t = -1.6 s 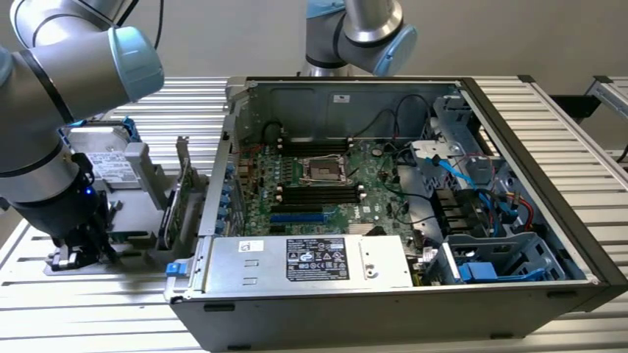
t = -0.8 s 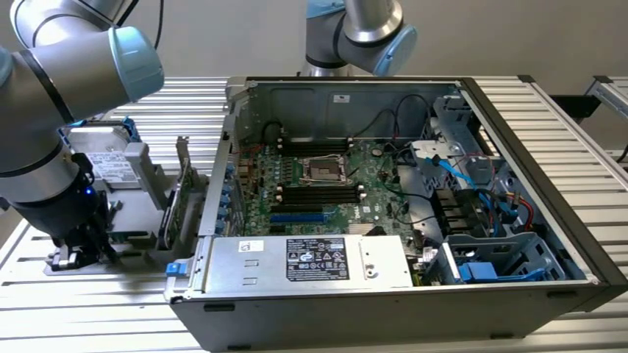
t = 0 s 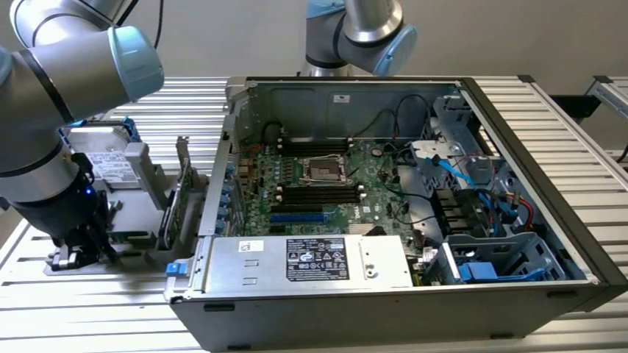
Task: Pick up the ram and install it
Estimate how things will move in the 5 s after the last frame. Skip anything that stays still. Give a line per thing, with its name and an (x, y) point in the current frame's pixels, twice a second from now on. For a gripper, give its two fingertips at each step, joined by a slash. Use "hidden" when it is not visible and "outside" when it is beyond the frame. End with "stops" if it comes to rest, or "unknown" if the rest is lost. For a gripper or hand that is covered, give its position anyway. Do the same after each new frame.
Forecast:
green RAM stick: (100, 256) (99, 254) (98, 253) (96, 250) (93, 247) (90, 242) (87, 236) (85, 231) (83, 225) (81, 214) (79, 203)
gripper: (106, 257)/(106, 260) (105, 256)/(104, 258) (104, 254)/(103, 256) (103, 252)/(102, 254) (101, 249)/(100, 251) (98, 245)/(97, 248) (95, 241)/(94, 243) (92, 234)/(91, 236) (91, 224)/(90, 227) (90, 214)/(89, 217) (88, 203)/(87, 206)

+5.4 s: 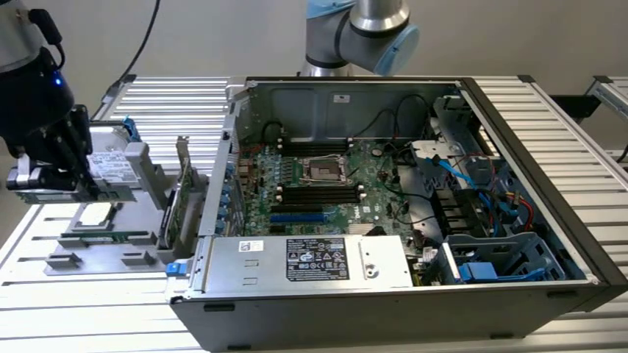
green RAM stick: (77, 195) (82, 187) (90, 178) (98, 170) (110, 159) (120, 150) (130, 142) (141, 133) (152, 127) (163, 123) (178, 120)
gripper: (87, 195)/(86, 197) (96, 186)/(95, 188) (104, 176)/(103, 178) (113, 168)/(112, 170) (123, 159)/(122, 162) (134, 151)/(133, 153) (145, 142)/(144, 144) (156, 134)/(155, 136) (168, 127)/(167, 129) (181, 122)/(180, 124) (193, 119)/(192, 122)

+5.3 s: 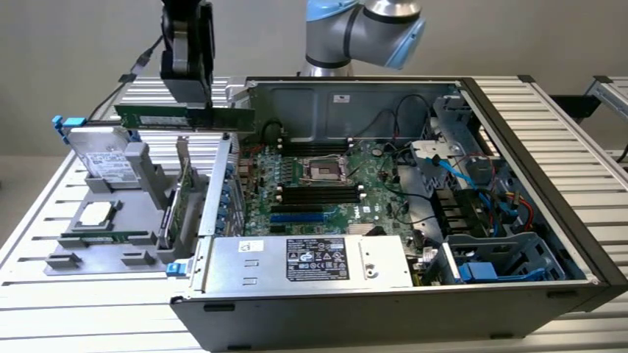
green RAM stick: (186, 119) (206, 115) (226, 112) (246, 109) (266, 108) (281, 107) (292, 104) (303, 102) (315, 106) (317, 110) (318, 114)
gripper: (200, 118)/(200, 121) (218, 115)/(218, 117) (236, 110)/(235, 112) (257, 109)/(257, 112) (278, 109)/(278, 111) (295, 108)/(295, 110) (305, 105)/(305, 107) (313, 103)/(314, 104) (324, 105)/(325, 107) (327, 109)/(328, 111) (327, 114)/(328, 115)

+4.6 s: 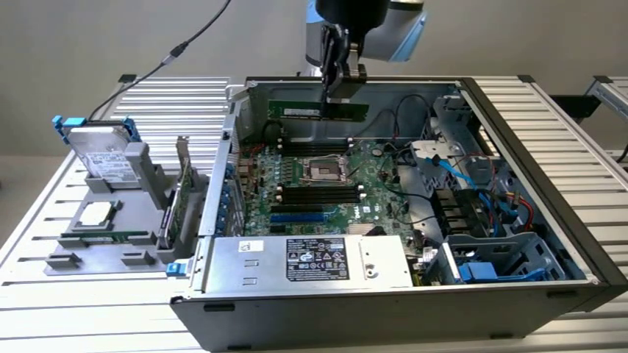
green RAM stick: (318, 111) (318, 114) (318, 118) (320, 120) (321, 123) (323, 126) (324, 128) stops
gripper: (327, 110)/(328, 112) (327, 114)/(328, 116) (327, 118)/(328, 120) (328, 122)/(329, 123) (330, 124)/(330, 126) (332, 126)/(332, 127) stops

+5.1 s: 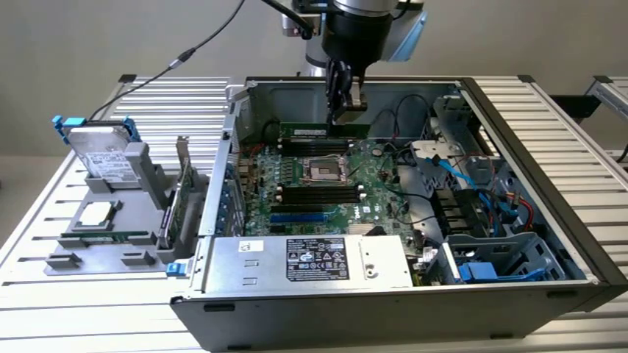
green RAM stick: (325, 131) (324, 135) (324, 139) (323, 142) (323, 146) (322, 150) (322, 154) (322, 158) (322, 162) (322, 166) (321, 169)
gripper: (333, 130)/(333, 132) (332, 134)/(333, 136) (332, 138)/(332, 140) (331, 141)/(332, 143) (331, 145)/(331, 147) (330, 149)/(331, 151) (330, 153)/(330, 155) (330, 157)/(331, 159) (330, 161)/(330, 163) (329, 165)/(329, 167) (328, 169)/(328, 170)

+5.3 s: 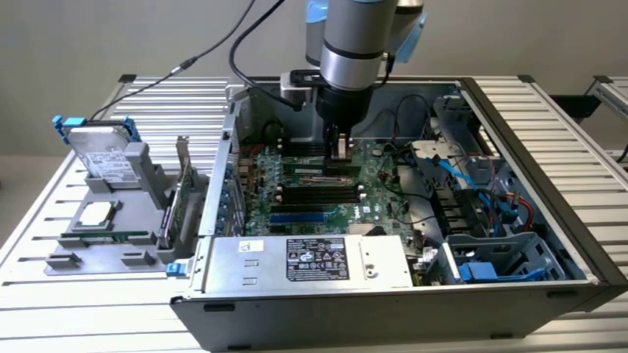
green RAM stick: (321, 171) (321, 173) (321, 175) (321, 178) (321, 180) (321, 182) (320, 184) stops
gripper: (328, 170)/(329, 172) (328, 173)/(329, 174) (328, 175)/(329, 176) (329, 176)/(329, 178) (328, 179)/(328, 180) (327, 181)/(327, 183) (328, 184)/(328, 185) stops

